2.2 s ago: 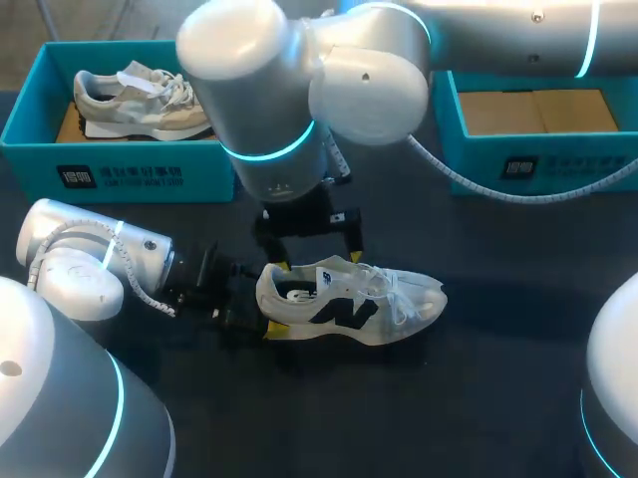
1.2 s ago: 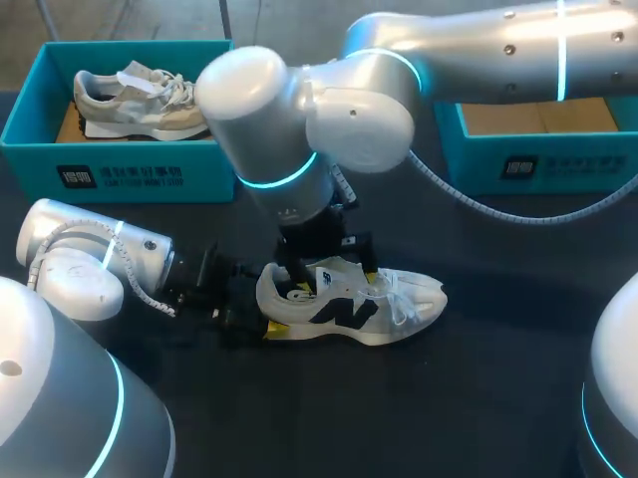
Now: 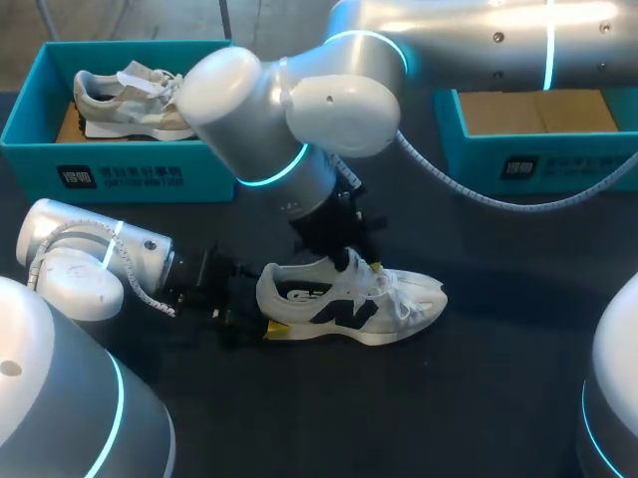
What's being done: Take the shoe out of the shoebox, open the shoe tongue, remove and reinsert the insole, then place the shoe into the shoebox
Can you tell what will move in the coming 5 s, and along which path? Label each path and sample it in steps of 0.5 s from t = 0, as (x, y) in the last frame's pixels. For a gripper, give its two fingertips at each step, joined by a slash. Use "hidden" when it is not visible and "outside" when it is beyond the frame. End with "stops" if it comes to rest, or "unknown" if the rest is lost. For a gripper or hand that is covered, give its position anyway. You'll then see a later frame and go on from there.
robot's right gripper: (362, 276)/(377, 272) (389, 264)/(391, 263) (416, 268)/(418, 268) (413, 284)/(446, 281) (400, 277)/(452, 272) (375, 239)/(429, 233) (340, 239)/(380, 221) (344, 248)/(346, 247) (342, 270)/(342, 270) (330, 280)/(330, 280) (326, 286)/(326, 286)

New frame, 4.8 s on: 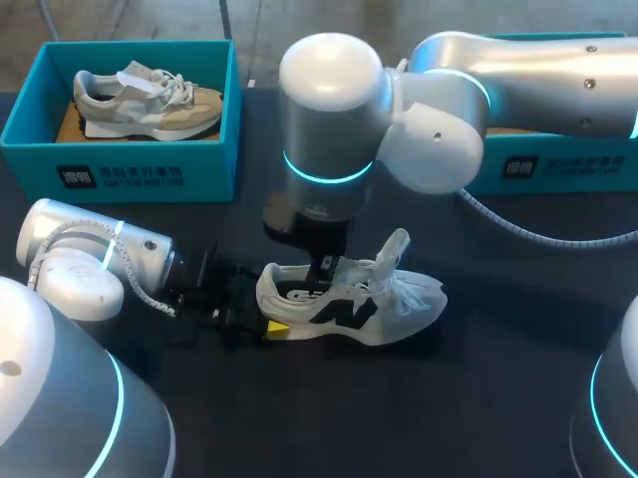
robot's right gripper: (326, 282)/(326, 282) (325, 291)/(325, 291) (332, 292)/(332, 292) (326, 294)/(330, 284) (322, 298)/(328, 282) (321, 309)/(326, 292) (324, 303)/(324, 302) (337, 287)/(337, 287) (346, 280)/(346, 280) (331, 292)/(331, 292) (328, 296)/(329, 295)

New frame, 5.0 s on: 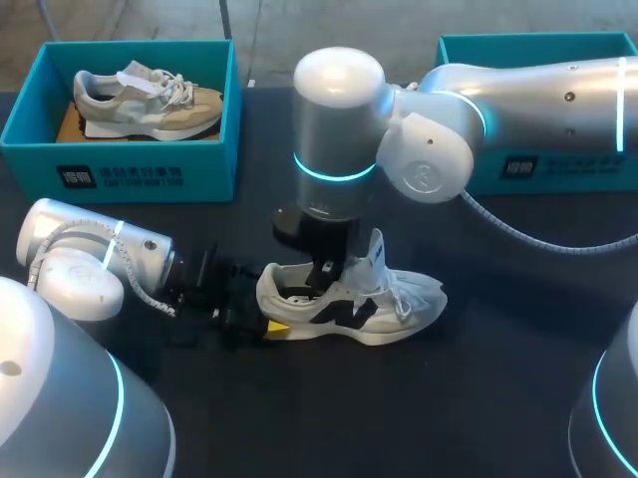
robot's right gripper: (328, 296)/(329, 295) (321, 305)/(328, 289) (321, 317)/(329, 301) (325, 312)/(327, 309) (332, 300)/(334, 298) (343, 284)/(345, 283) (354, 269)/(354, 269) (345, 276)/(345, 276) (323, 287)/(323, 287) (320, 292)/(326, 281) (320, 304)/(329, 286)

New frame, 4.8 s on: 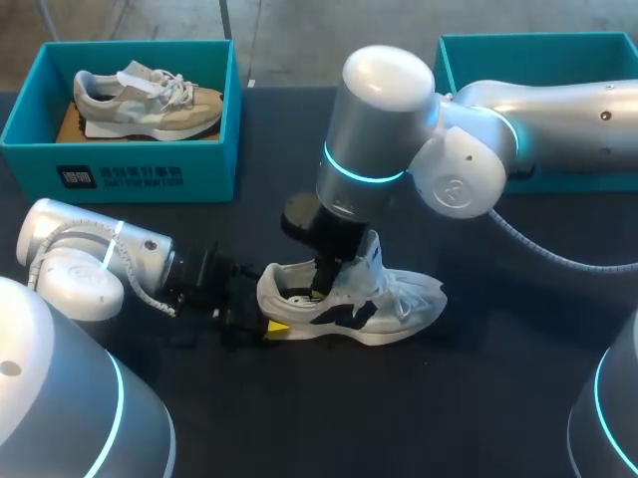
robot's right gripper: (320, 298)/(327, 283) (319, 310)/(328, 290) (315, 317)/(328, 288) (320, 316)/(328, 297) (319, 314)/(327, 297) (315, 322)/(326, 298) (316, 310)/(324, 297) (318, 304)/(323, 297) (321, 304)/(321, 304) (323, 294)/(323, 294) (330, 282)/(331, 282)

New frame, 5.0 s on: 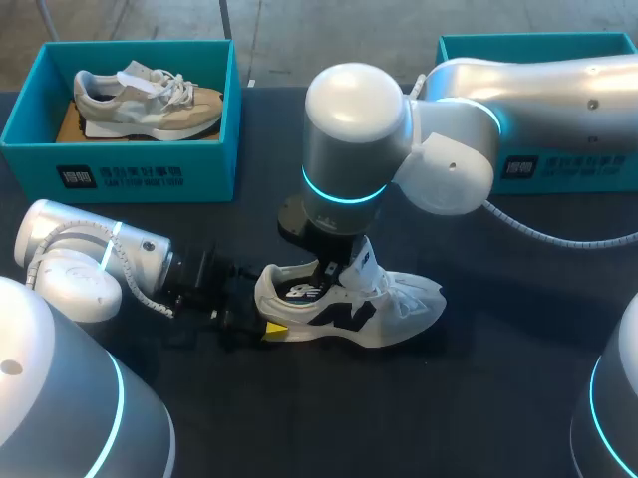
black insole: (350, 301) (356, 289) (354, 284) (345, 285) (337, 282) (331, 280) (325, 278) stops
robot's right gripper: (330, 282)/(331, 282) (344, 266)/(344, 266) (348, 254)/(348, 254) (329, 261)/(329, 261) (305, 255)/(305, 255) (304, 264)/(311, 250) (306, 260)/(314, 247) (308, 259)/(315, 252) (300, 260)/(306, 255) (295, 270)/(301, 266) (292, 271)/(297, 269)

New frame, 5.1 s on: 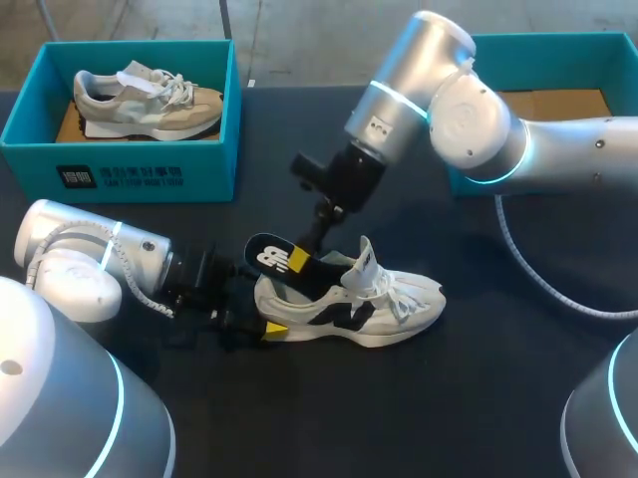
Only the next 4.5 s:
black insole: (325, 277) (319, 272) (310, 248) (304, 228) (300, 212) (298, 203) (308, 180) (331, 135) (359, 101) (384, 87)
robot's right gripper: (293, 272)/(296, 270) (289, 262)/(290, 262) (285, 225)/(286, 225) (280, 200)/(281, 201) (274, 180)/(275, 180) (272, 171)/(273, 171) (277, 152)/(278, 153) (305, 97)/(306, 97) (332, 58)/(332, 59) (364, 36)/(364, 36)

